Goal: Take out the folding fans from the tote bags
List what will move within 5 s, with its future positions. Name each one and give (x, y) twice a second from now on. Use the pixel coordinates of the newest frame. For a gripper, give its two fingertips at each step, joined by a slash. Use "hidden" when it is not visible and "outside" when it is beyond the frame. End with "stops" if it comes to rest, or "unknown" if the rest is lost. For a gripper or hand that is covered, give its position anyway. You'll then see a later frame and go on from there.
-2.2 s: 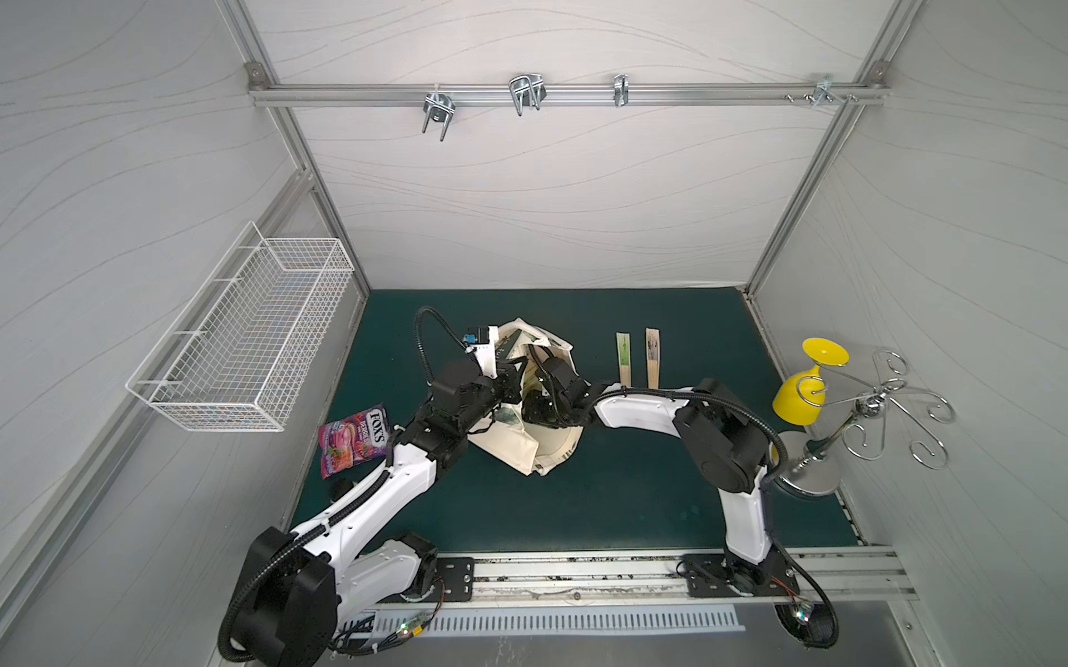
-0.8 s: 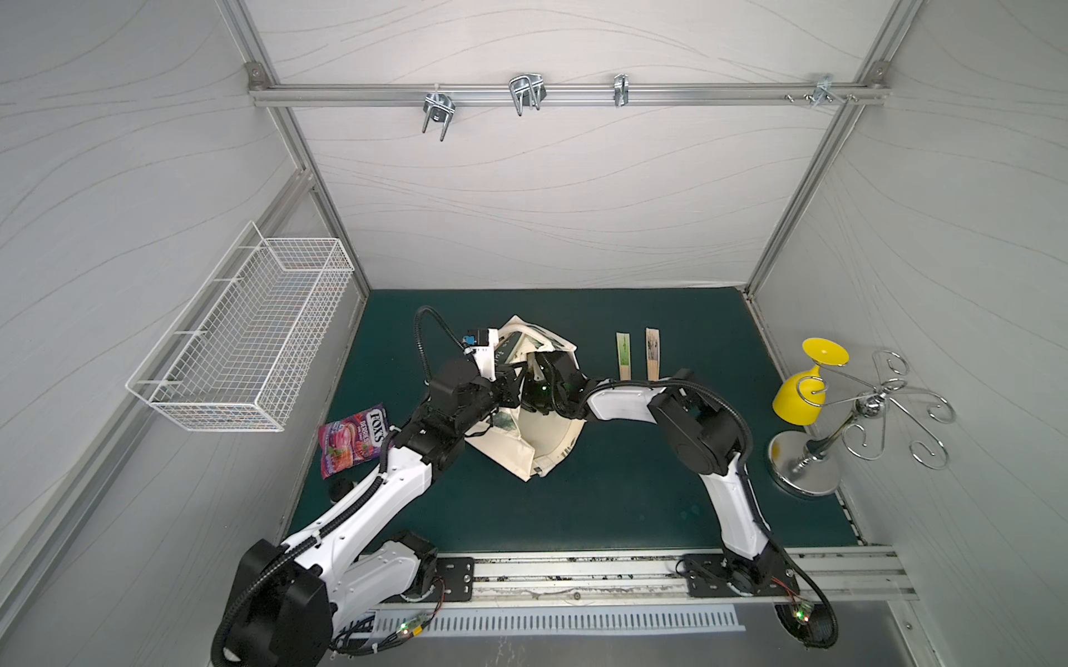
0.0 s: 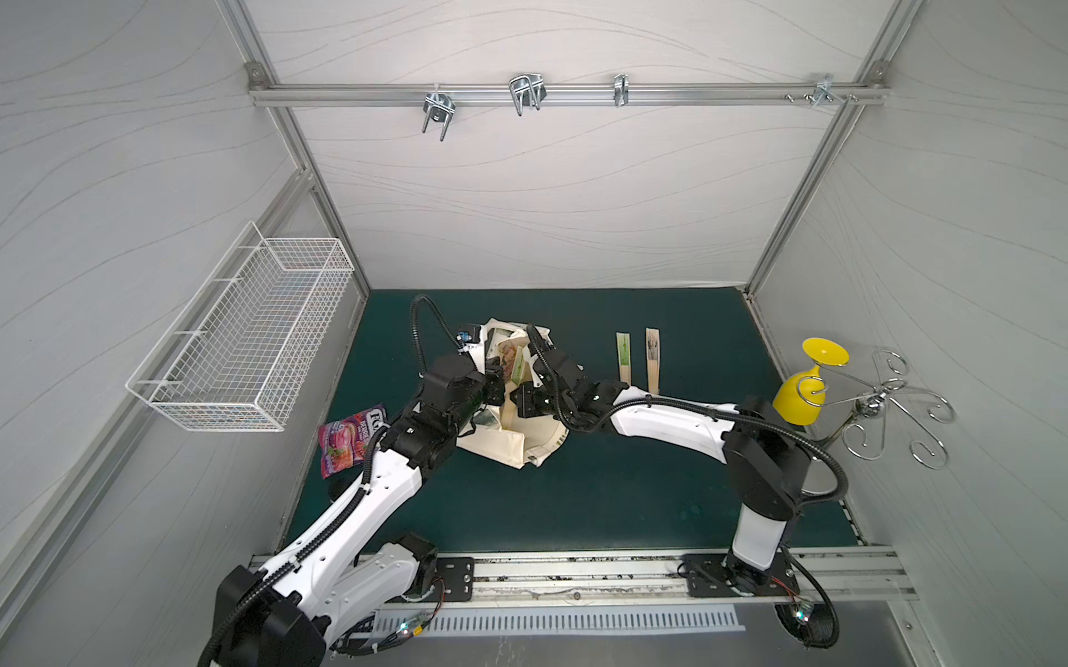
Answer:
green folding fan: (514, 389) (526, 397) (543, 391) (593, 376) (614, 360) (587, 364) (582, 359) (588, 360) stops
right gripper: (509, 400)/(511, 394) (524, 404)/(526, 397) (541, 399)/(543, 393) (589, 384)/(593, 377) (611, 366)/(615, 359) (586, 365)/(589, 359) (582, 359)/(583, 352) (587, 359)/(589, 351) (595, 359)/(597, 347) (603, 364)/(606, 352) (578, 395)/(580, 382)

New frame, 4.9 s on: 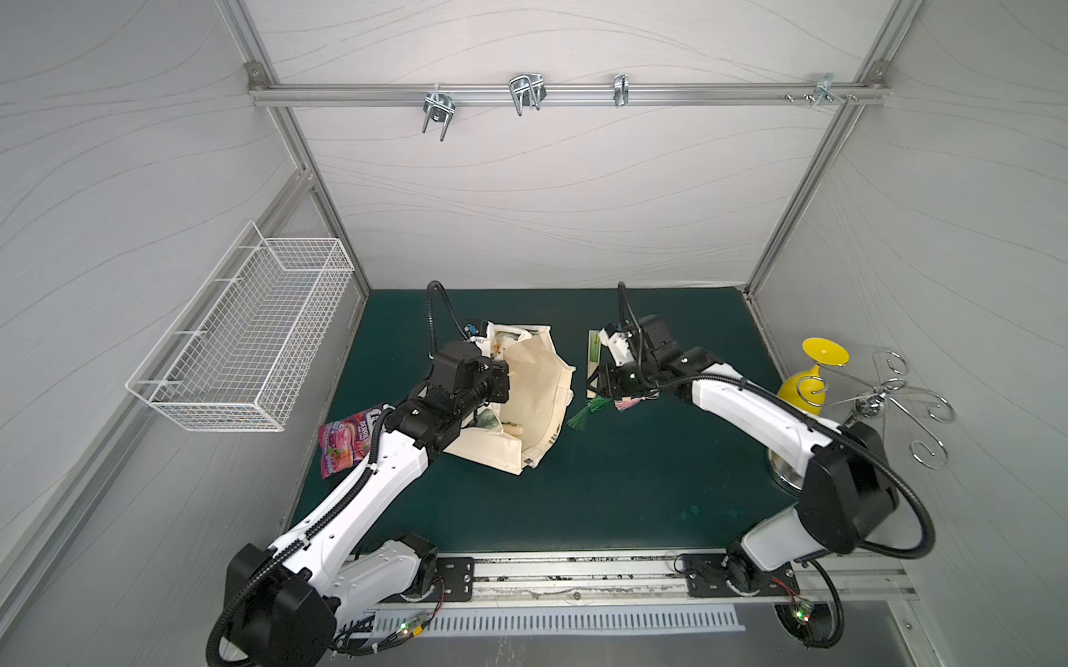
green folding fan: (491, 422) (494, 420) (498, 427) (499, 429) hidden hidden hidden (514, 425) (547, 396) (592, 384) (626, 367)
right gripper: (586, 389)/(589, 375) (545, 423)/(544, 411) (524, 432)/(524, 419) (514, 446)/(513, 432) (511, 447)/(509, 436) (509, 446)/(508, 438) (512, 447)/(514, 441) (533, 443)/(537, 438) (572, 424)/(577, 419) (614, 409)/(619, 403) (646, 398)/(651, 391)

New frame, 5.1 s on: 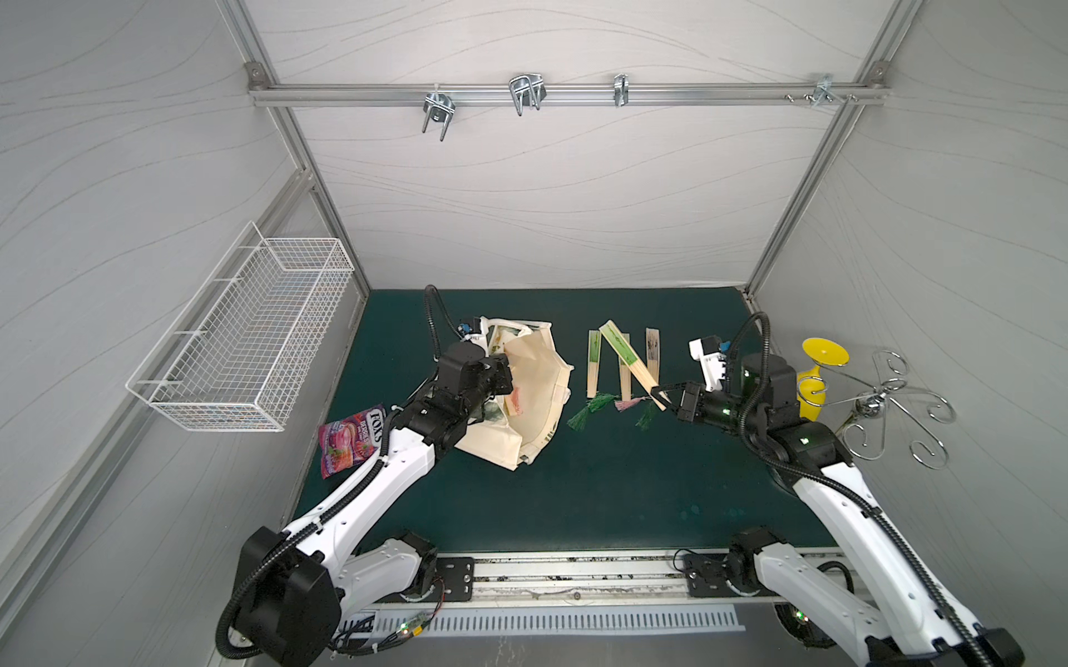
green folding fan: (632, 364) (674, 349) (676, 347) (676, 352) (677, 357) stops
right gripper: (652, 395)/(657, 389) (681, 372)/(686, 367) (676, 357)/(681, 352) (675, 367)/(681, 362) (674, 377)/(681, 373) (673, 387)/(681, 384) (613, 412)/(616, 401) (559, 443)/(561, 430) (526, 444)/(529, 430) (509, 435)/(512, 422) (500, 427)/(504, 415)

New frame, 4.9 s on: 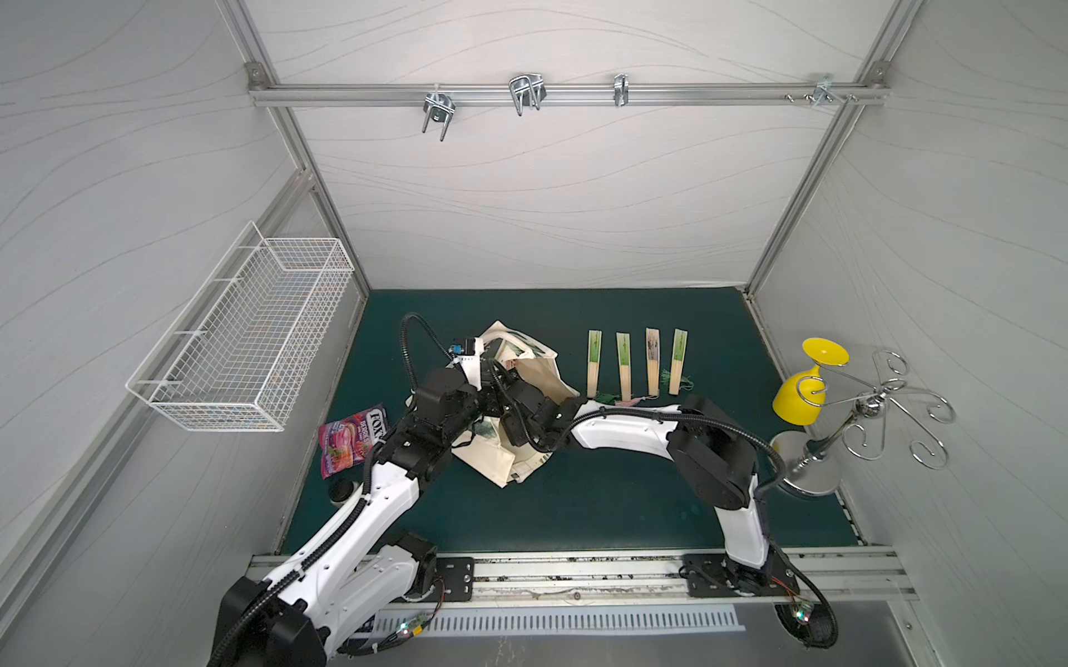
pink folding fan: hidden hidden (517, 409) (515, 397) hidden hidden (531, 394) (547, 396) (562, 392) (573, 379) (574, 364)
right gripper: (501, 427)/(504, 415) (499, 425)/(502, 414) (519, 442)/(524, 432) (509, 429)/(514, 421) (509, 421)/(514, 415) (524, 426)/(529, 421) (542, 434)/(547, 429) (562, 427)/(567, 422) (579, 421)/(584, 416) (592, 413)/(598, 408) (587, 396)/(594, 391)

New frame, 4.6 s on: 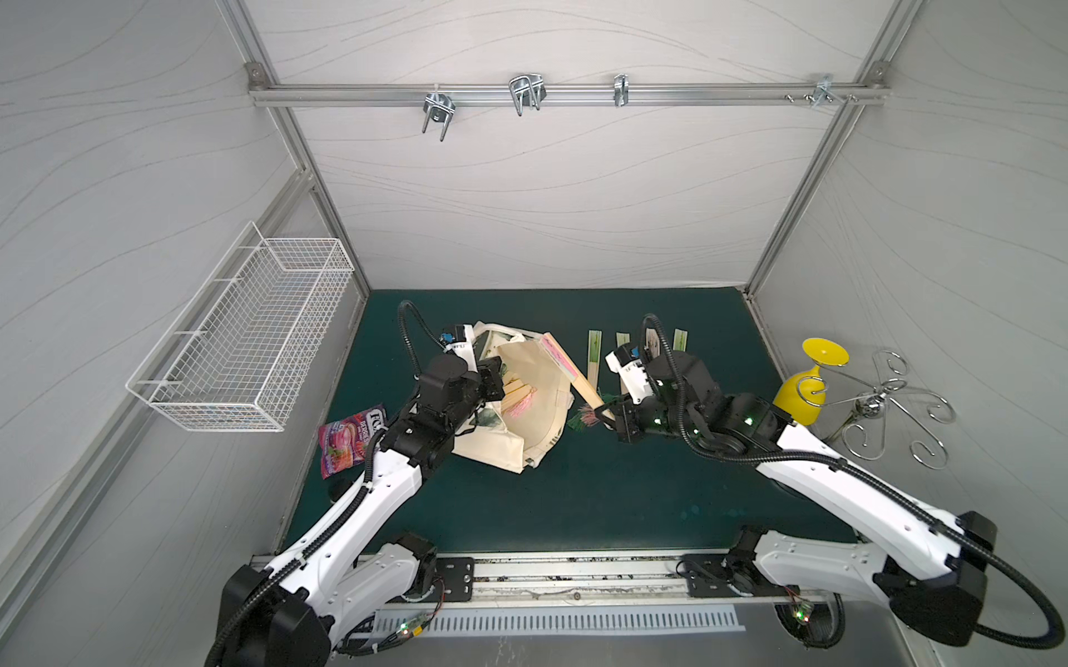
pink folding fan: (576, 377) (573, 361) (570, 345) (559, 344) stops
right gripper: (594, 412)/(601, 407) (586, 392)/(592, 387) (577, 372)/(584, 367) (560, 365)/(567, 360) (556, 369)/(563, 364) (560, 373)/(565, 363) (577, 366)/(579, 354) (567, 403)/(569, 389) (542, 434)/(543, 421) (524, 442)/(525, 429) (518, 442)/(520, 429)

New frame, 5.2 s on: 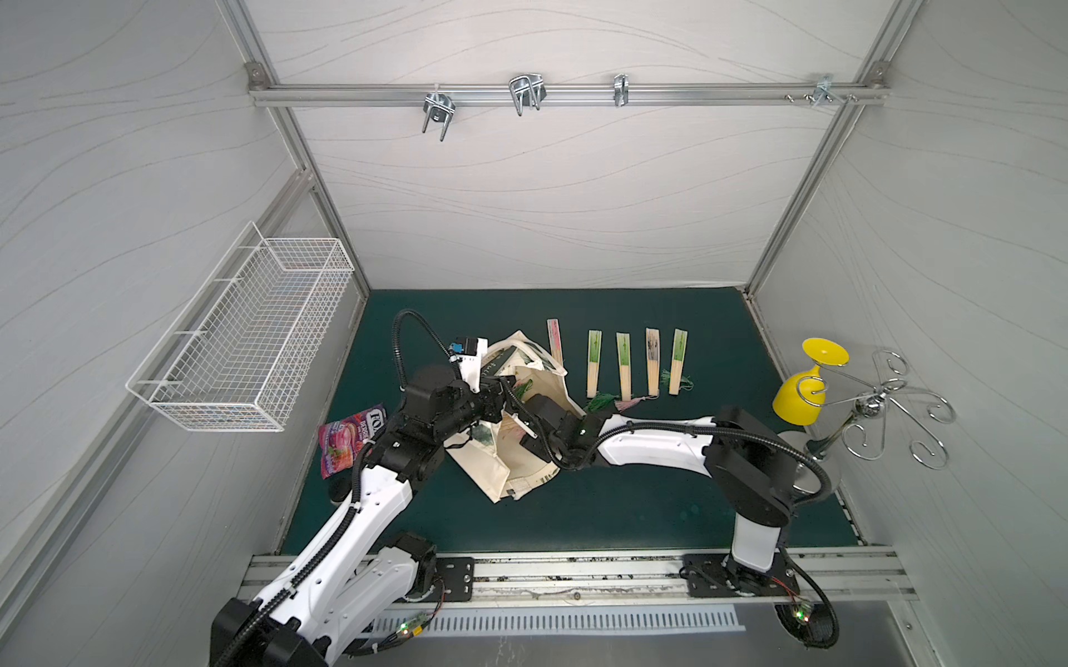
pink folding fan: (514, 427) hidden hidden hidden (531, 442) (555, 441) (586, 419) (611, 402) hidden hidden hidden
right gripper: (517, 444)/(519, 430) (507, 442)/(511, 429) (508, 443)/(511, 435) (518, 448)/(522, 442) (531, 454)/(534, 447) (557, 452)/(560, 446) (594, 447)/(600, 441) (629, 438)/(638, 433) (655, 418)/(663, 414) (681, 398)/(689, 395) (695, 386)/(703, 383)

